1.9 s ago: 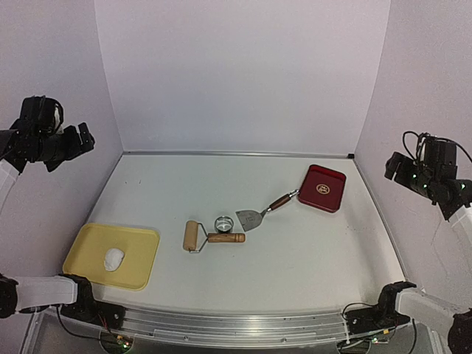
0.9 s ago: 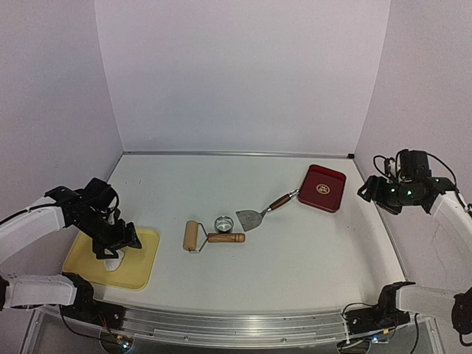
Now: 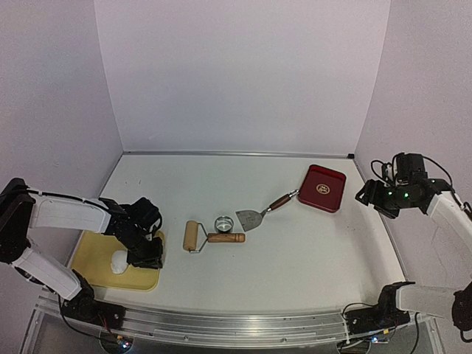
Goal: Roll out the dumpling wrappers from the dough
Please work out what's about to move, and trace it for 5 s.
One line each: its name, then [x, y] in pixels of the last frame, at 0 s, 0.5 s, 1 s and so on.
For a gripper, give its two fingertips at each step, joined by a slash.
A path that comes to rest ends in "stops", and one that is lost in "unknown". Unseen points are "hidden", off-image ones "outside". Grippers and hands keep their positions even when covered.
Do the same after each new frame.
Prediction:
yellow tray: [118, 257] [141, 276] [180, 268] [204, 265] [215, 263] stops
white dough: [120, 261] [143, 277] [186, 272] [211, 269] [222, 267] stops
wooden roller: [209, 237] [215, 237] [251, 230] [264, 224] [270, 221] [270, 221] [270, 221] [271, 220] [278, 212] [259, 186] [247, 191]
metal ring cutter: [224, 225] [224, 223] [229, 212] stops
left gripper: [157, 268]/[162, 266] [184, 285]/[188, 284] [228, 281]/[232, 280] [252, 279]/[260, 276] [231, 254]/[244, 250] [182, 243]/[198, 239] [167, 251]/[181, 249] [167, 254]/[177, 252] [175, 222]/[195, 210] [227, 201]/[248, 181] [226, 197]/[243, 183]
right gripper: [355, 198]/[367, 205] [351, 203]/[363, 209] [349, 202]/[361, 208] [334, 211]/[348, 216] [308, 215]/[323, 218] [280, 215]/[294, 217] [269, 223]/[282, 224] [272, 223]/[279, 224] [279, 214]/[285, 218] [256, 190]/[262, 196] [244, 193]/[250, 199]

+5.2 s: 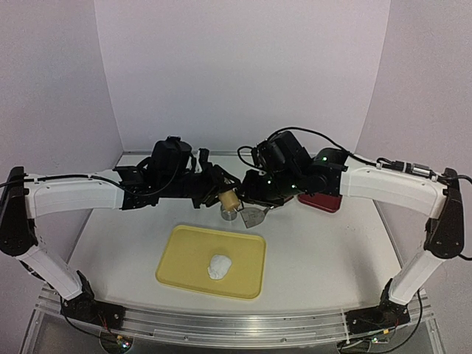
white dough: [219, 266] [219, 266] [219, 266] [219, 266] [219, 266] [219, 266] [219, 266] [219, 266] [221, 266] [229, 264] [236, 262]
wooden roller: [241, 194] [230, 191] [226, 183] [229, 180] [250, 205] [254, 234] [238, 253] [230, 249] [226, 251] [224, 254] [231, 249]
left gripper: [225, 195]/[240, 184] [220, 185]/[229, 178] [218, 178]/[223, 171] [220, 176]/[225, 170] [186, 199]/[201, 190] [159, 228]/[178, 219] [154, 249]/[168, 246] [161, 253]/[170, 251] [164, 257]/[168, 256] [167, 257]/[171, 256] [169, 257]/[173, 256]
right gripper: [238, 195]/[244, 201] [243, 184]/[255, 197] [250, 163]/[260, 184] [251, 167]/[256, 179] [264, 191]/[272, 199] [263, 218]/[272, 224] [245, 236]/[254, 239] [236, 232]/[245, 235] [230, 233]/[241, 236] [227, 236]/[238, 239] [233, 232]/[244, 234]

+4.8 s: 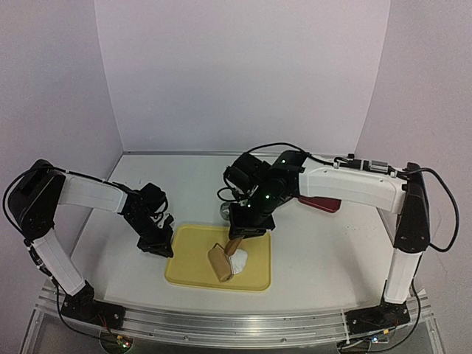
wooden roller: [227, 254] [235, 243] [241, 247] [241, 248] [243, 247] [243, 247] [242, 248] [239, 249] [236, 250] [228, 236] [244, 245]
left gripper: [169, 257]/[173, 256] [169, 257]/[173, 256] [169, 256]/[173, 255] [169, 256]/[173, 255] [171, 254]/[175, 253] [171, 254]/[175, 253] [171, 254]/[175, 253] [172, 253]/[176, 252] [174, 252]/[178, 250] [171, 244]/[177, 243] [170, 234]/[183, 232]
right gripper: [229, 237]/[240, 239] [238, 226]/[249, 229] [244, 230]/[255, 232] [243, 232]/[254, 234] [245, 231]/[256, 233] [245, 232]/[256, 234] [244, 233]/[255, 235] [242, 235]/[253, 237] [239, 235]/[249, 237] [233, 219]/[244, 221] [246, 227]/[257, 229]

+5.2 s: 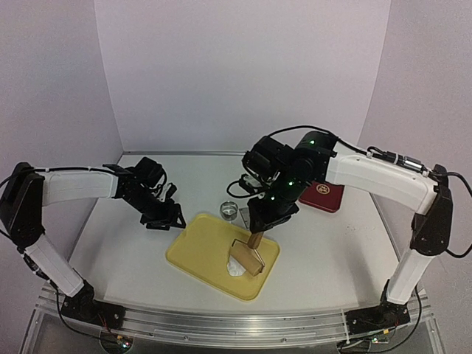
white dough: [237, 263] [237, 263] [238, 263] [240, 262] [246, 255] [238, 266] [232, 267] stops
wooden roller: [251, 249] [246, 247] [241, 247] [237, 255] [240, 256] [240, 245] [251, 249] [245, 250] [244, 252] [241, 253] [239, 254]
left gripper: [169, 229]/[185, 227] [165, 244]/[180, 241] [161, 258]/[175, 254] [163, 261]/[174, 258] [170, 257]/[175, 257] [173, 244]/[178, 243] [175, 235]/[183, 233] [170, 241]/[183, 237] [172, 248]/[181, 246] [175, 246]/[180, 244] [176, 245]/[180, 244]
right gripper: [251, 232]/[263, 233] [246, 232]/[256, 233] [239, 234]/[250, 235] [234, 243]/[245, 245] [237, 245]/[247, 246] [241, 229]/[251, 231] [253, 233]/[264, 235] [247, 234]/[258, 236] [245, 237]/[256, 238] [242, 237]/[253, 239] [240, 238]/[251, 240]

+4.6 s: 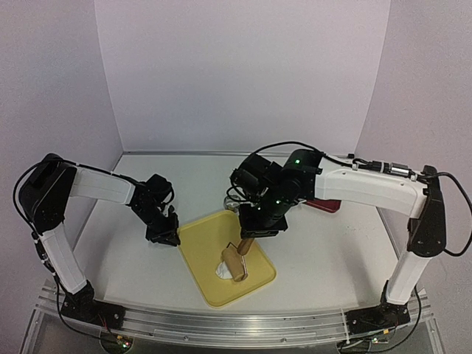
yellow tray: [226, 257] [226, 257] [226, 257] [226, 257] [226, 257] [226, 257] [226, 257] [226, 257] [226, 257] [226, 258] [207, 261]
white dough: [229, 268] [229, 268] [229, 268] [229, 268] [229, 268] [228, 268] [228, 268] [227, 268] [227, 268] [227, 269] [202, 271]
wooden roller: [240, 254] [239, 255] [237, 256] [235, 257] [233, 257] [231, 258] [230, 258] [227, 258] [220, 260] [213, 262] [226, 252]
left gripper: [176, 246]/[180, 244] [177, 245]/[180, 244] [177, 245]/[181, 243] [177, 245]/[181, 243] [177, 245]/[181, 243] [177, 245]/[181, 243] [178, 244]/[181, 242] [178, 244]/[181, 242] [178, 244]/[181, 242] [179, 242]/[183, 240] [184, 228]/[188, 227]
right gripper: [242, 237]/[253, 239] [240, 238]/[251, 240] [237, 241]/[248, 242] [235, 243]/[246, 244] [233, 243]/[244, 245] [231, 243]/[242, 245] [230, 243]/[241, 245] [227, 244]/[238, 245] [220, 246]/[232, 248] [213, 248]/[224, 249] [229, 235]/[239, 238]

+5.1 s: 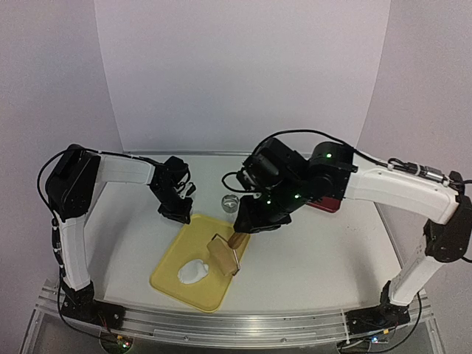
yellow tray: [201, 262] [201, 262] [201, 262] [200, 260] [199, 255] [198, 253] [198, 250] [198, 247] [199, 243] [200, 240] [200, 239]
white dough: [193, 271] [193, 271] [193, 271] [193, 270] [195, 266] [195, 264] [197, 261] [198, 257] [199, 253] [199, 249] [199, 249]
wooden roller: [231, 248] [220, 256] [202, 261] [205, 257] [199, 258] [196, 259] [194, 260] [196, 259] [223, 250] [249, 241] [250, 236]
metal ring cutter: [230, 204] hidden hidden hidden hidden hidden hidden hidden hidden [231, 194] [231, 194]
metal spatula with wooden handle: hidden [284, 205] [280, 199] [268, 199] [264, 204] [267, 210] [266, 207] [265, 203] [269, 205] [273, 207] hidden
left gripper: [185, 223]/[190, 223] [167, 241]/[179, 239] [156, 259]/[170, 256] [157, 261]/[166, 260] [159, 261]/[165, 260] [160, 260]/[164, 260] [161, 259]/[165, 258] [163, 254]/[168, 254] [173, 232]/[180, 233] [184, 210]/[192, 212] [195, 204]/[199, 205]
right gripper: [235, 231]/[246, 234] [223, 238]/[233, 241] [204, 243]/[215, 246] [207, 238]/[218, 241] [200, 241]/[211, 243] [196, 243]/[208, 245] [195, 244]/[206, 246] [197, 244]/[208, 245] [224, 236]/[234, 238] [252, 228]/[261, 231] [254, 223]/[263, 227]

